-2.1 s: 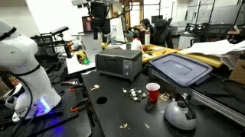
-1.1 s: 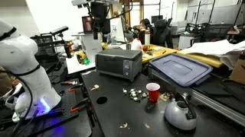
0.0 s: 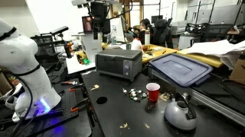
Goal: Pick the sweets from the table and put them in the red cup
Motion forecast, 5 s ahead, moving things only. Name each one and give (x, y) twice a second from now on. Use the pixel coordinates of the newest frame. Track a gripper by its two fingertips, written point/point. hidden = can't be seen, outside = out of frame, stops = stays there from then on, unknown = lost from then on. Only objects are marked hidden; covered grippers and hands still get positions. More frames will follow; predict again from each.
gripper: (105, 42)/(97, 39) (105, 42)/(97, 39) (108, 47)/(101, 44) (118, 57)/(112, 53) (127, 68)/(122, 62) (132, 74)/(128, 68) (136, 82)/(132, 75) (137, 87)/(134, 79) (137, 87)/(134, 79) (134, 92)/(132, 84) (130, 101)/(130, 91)

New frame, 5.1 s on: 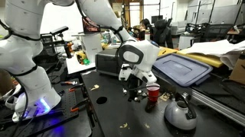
gripper: (130, 101)/(130, 91) (135, 102)/(136, 92) (141, 106)/(142, 95) (138, 108)/(140, 97) (133, 108)/(134, 97) (130, 107)/(132, 97) (132, 106)/(134, 95) (135, 105)/(137, 95) (138, 100)/(139, 97) (139, 99)/(139, 98) (138, 98)/(138, 97)

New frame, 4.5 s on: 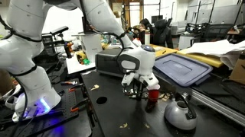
white and green wrapped sweet: (135, 97) (136, 95) (137, 91) (138, 82) (142, 78) (146, 78) (149, 79) (152, 80) hidden hidden hidden
gripper: (139, 99)/(139, 98) (138, 98)/(138, 97) (138, 91)/(138, 90) (140, 83)/(140, 82) (145, 79)/(145, 78) (151, 78)/(151, 77) (158, 75)/(159, 74) (161, 80)/(161, 79) (161, 82)/(161, 80) (160, 82)/(160, 81) (158, 84)/(159, 77)

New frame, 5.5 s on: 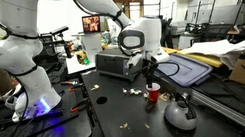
gripper: (151, 87)/(152, 77) (140, 94)/(142, 84) (135, 98)/(138, 88) (131, 101)/(132, 91) (131, 99)/(130, 90) (131, 99)/(128, 90) (130, 96)/(126, 89) (131, 94)/(127, 87) (133, 94)/(128, 87) (134, 95)/(130, 89) (133, 93)/(132, 91)

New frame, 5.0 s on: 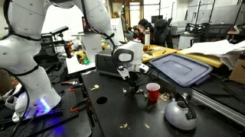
white and green wrapped sweet: (132, 90) (133, 89) (134, 87) (137, 82) (141, 77) (144, 74) hidden hidden hidden hidden hidden
gripper: (133, 93)/(132, 91) (133, 93)/(132, 93) (134, 91)/(133, 90) (137, 85)/(136, 84) (140, 80)/(140, 79) (145, 77)/(145, 76) (149, 77)/(148, 76) (151, 80)/(151, 79) (151, 82)/(151, 80) (152, 83)/(151, 76) (152, 84)/(151, 75)

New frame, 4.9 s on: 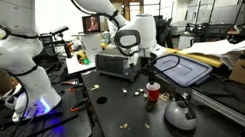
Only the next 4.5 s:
gripper: (152, 84)/(151, 75) (147, 85)/(146, 76) (143, 88)/(141, 79) (140, 90)/(137, 81) (137, 85)/(134, 77) (129, 76)/(126, 68) (126, 70)/(121, 63) (122, 66)/(116, 60) (118, 59)/(111, 54) (116, 55)/(109, 51)

